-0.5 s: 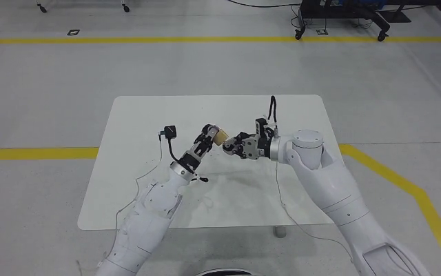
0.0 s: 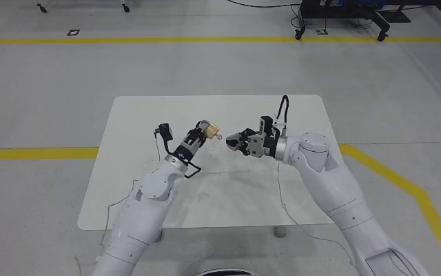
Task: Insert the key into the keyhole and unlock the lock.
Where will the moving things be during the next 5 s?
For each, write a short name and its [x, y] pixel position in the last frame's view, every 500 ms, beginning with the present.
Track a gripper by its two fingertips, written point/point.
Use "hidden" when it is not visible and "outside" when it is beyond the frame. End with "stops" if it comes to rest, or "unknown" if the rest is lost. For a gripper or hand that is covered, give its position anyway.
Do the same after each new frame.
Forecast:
brass padlock: [209, 128] [212, 128] [214, 128] [215, 127] [208, 121] [209, 125] [208, 126] [208, 128] [207, 130] [212, 135] [208, 141]
small silver key: [218, 136] hidden hidden [216, 136] [215, 128] [218, 132] [217, 134] [217, 135] [215, 139] [219, 145] [213, 149]
robot's left gripper: [208, 122]/[208, 122] [219, 126]/[219, 126] [220, 125]/[220, 124] [219, 125]/[219, 124] [205, 113]/[205, 113] [209, 118]/[209, 117] [208, 119]/[208, 119] [207, 118]/[207, 118] [205, 118]/[205, 118] [211, 123]/[211, 123] [205, 136]/[206, 136]
robot's right gripper: [227, 138]/[227, 138] [225, 132]/[225, 132] [220, 139]/[220, 139] [215, 135]/[215, 135] [228, 134]/[226, 140] [220, 128]/[219, 138] [219, 132]/[219, 132] [219, 135]/[219, 135] [223, 136]/[223, 136] [237, 114]/[232, 138] [248, 103]/[238, 145]

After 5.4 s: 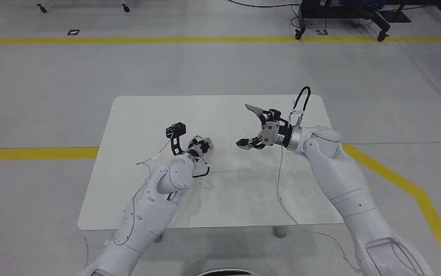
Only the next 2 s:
robot's left gripper: [198, 143]/[211, 138] [190, 146]/[211, 131] [180, 140]/[199, 123] [162, 133]/[179, 114] [158, 127]/[173, 108]
robot's right gripper: [248, 103]/[238, 145] [248, 103]/[238, 145] [245, 97]/[233, 138] [245, 93]/[232, 135] [291, 71]/[258, 107]

